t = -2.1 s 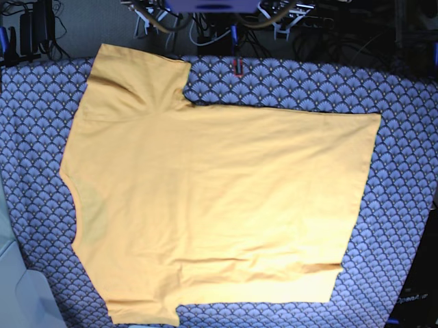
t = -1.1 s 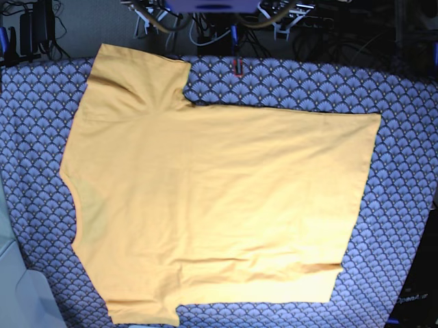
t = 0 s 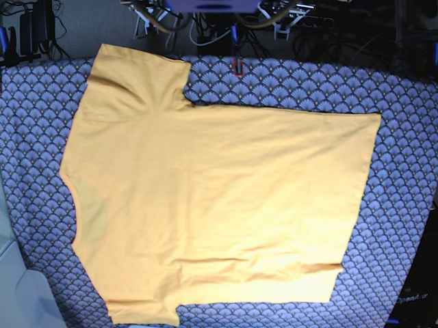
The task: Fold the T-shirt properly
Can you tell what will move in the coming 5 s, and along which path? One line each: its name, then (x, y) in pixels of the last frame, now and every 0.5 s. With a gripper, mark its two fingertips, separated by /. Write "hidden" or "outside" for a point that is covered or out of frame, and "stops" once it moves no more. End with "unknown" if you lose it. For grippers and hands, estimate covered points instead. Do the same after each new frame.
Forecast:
robot's left gripper: (274, 9)/(274, 9) (275, 1)/(275, 1) outside outside outside outside outside (391, 45)/(391, 45) (435, 52)/(420, 55) outside outside/(428, 88)
robot's right gripper: (164, 1)/(163, 1) outside outside outside outside outside (95, 2)/(94, 3) (95, 53)/(93, 53) (120, 73)/(110, 78) (84, 86)/(76, 85) (102, 82)/(94, 81)

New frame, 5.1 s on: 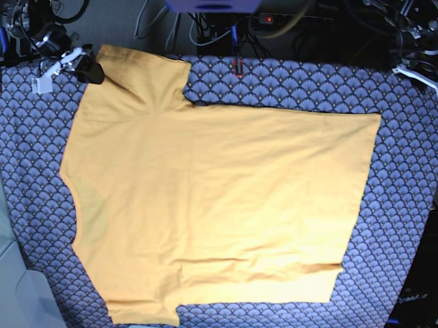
yellow T-shirt: (204, 193) (204, 193) (204, 193) (204, 193) (204, 193) (204, 193) (204, 193) (205, 192) (206, 191) (207, 198) (207, 210)
robot's left gripper: outside/(424, 91) (428, 98)/(412, 102) (407, 107)/(391, 111) (389, 110)/(369, 118) (381, 124)/(361, 132) (366, 128)/(364, 129) (366, 122)/(365, 123) (372, 114)/(371, 114) (375, 119)/(374, 119) (374, 124)/(373, 124) (375, 149)/(374, 150)
robot's right gripper: (101, 82)/(94, 81) (117, 82)/(109, 82) (129, 79)/(121, 80) (121, 76)/(115, 77) (123, 76)/(116, 76) (123, 76)/(116, 77) (121, 76)/(118, 76) (118, 76)/(117, 76) (111, 88)/(110, 88) (103, 107)/(102, 107) (101, 139)/(101, 139)

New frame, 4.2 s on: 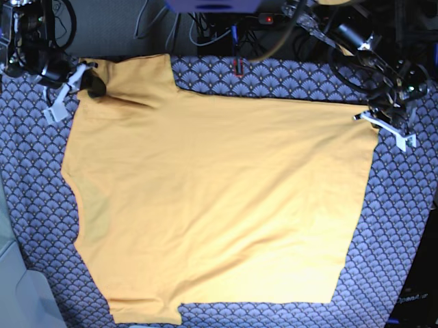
yellow T-shirt: (207, 191) (207, 203) (207, 215) (207, 227) (207, 229) (207, 232) stops
robot's left gripper: (373, 124)/(373, 124) (374, 132)/(373, 132) (376, 161)/(376, 161) (369, 189)/(368, 190) (357, 220)/(356, 220) (354, 229)/(353, 230) (353, 238)/(353, 238) (354, 236)/(353, 236) (394, 217)/(364, 230) (369, 203)/(336, 211) (358, 203)/(325, 207)
robot's right gripper: (104, 93)/(104, 93) (103, 120)/(102, 121) (99, 154)/(98, 155) (88, 183)/(88, 183) (102, 196)/(102, 197) (94, 210)/(93, 210) (96, 215)/(95, 216) (98, 214)/(93, 217) (86, 215)/(68, 220) (84, 183)/(66, 188) (69, 166)/(52, 168)

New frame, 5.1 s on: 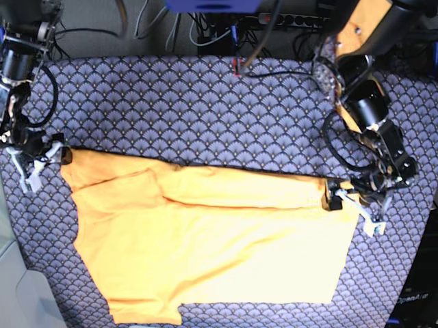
yellow T-shirt: (206, 234) (206, 234) (206, 234) (206, 234) (206, 234) (206, 234) (206, 234) (206, 234) (209, 227) (213, 220) (216, 203)
robot's left gripper: (358, 203)/(324, 206) (363, 198)/(329, 197) (368, 200)/(334, 199) (365, 197)/(331, 197) (353, 196)/(321, 197) (367, 201)/(333, 200) (372, 199)/(337, 203) (360, 194)/(327, 199) (342, 193)/(341, 194) (358, 180)/(356, 180) (363, 158)/(361, 158)
robot's right gripper: (72, 160)/(54, 162) (72, 159)/(55, 161) (78, 160)/(67, 161) (76, 161)/(75, 161) (77, 161)/(75, 161) (77, 161)/(75, 161) (77, 161)/(75, 161) (77, 161)/(75, 161) (77, 161)/(75, 161) (76, 148)/(75, 148) (78, 127)/(77, 127)

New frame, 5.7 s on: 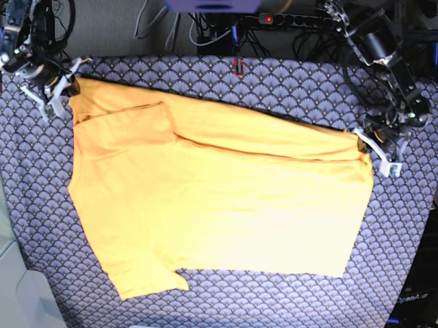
yellow T-shirt: (211, 189) (214, 174) (216, 166) (217, 162) (218, 160) (223, 156) (232, 150) stops
robot's left gripper: (358, 140)/(357, 140) (363, 117)/(361, 116) (367, 104)/(365, 104) (368, 99)/(367, 99) (368, 97)/(367, 97) (406, 80)/(379, 78) (408, 81)/(381, 79) (405, 86)/(378, 86) (398, 93)/(371, 92) (406, 94)/(377, 92) (429, 100)/(400, 101)
robot's right gripper: (77, 93)/(76, 93) (71, 86)/(70, 87) (72, 78)/(71, 78) (72, 77)/(71, 77) (74, 75)/(68, 78) (73, 74)/(54, 81) (73, 76)/(55, 83) (73, 79)/(54, 86) (72, 81)/(54, 88) (72, 81)/(54, 88) (61, 94)/(42, 101)

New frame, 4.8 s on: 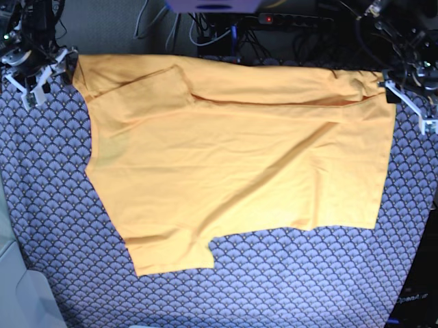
robot's left gripper: (423, 98)/(394, 98) (429, 101)/(400, 102) (434, 156)/(406, 159) (389, 222)/(362, 222) (358, 233)/(334, 235) (370, 232)/(345, 237) (381, 216)/(357, 223) (378, 213)/(354, 218) (370, 214)/(347, 219) (359, 216)/(358, 216) (357, 219)/(356, 219)
robot's right gripper: (70, 82)/(52, 89) (43, 109)/(24, 116) (38, 136)/(19, 142) (54, 157)/(36, 162) (68, 185)/(50, 188) (72, 188)/(55, 192) (72, 181)/(55, 185) (73, 178)/(55, 182) (72, 178)/(55, 182) (72, 178)/(55, 182) (74, 222)/(57, 224)

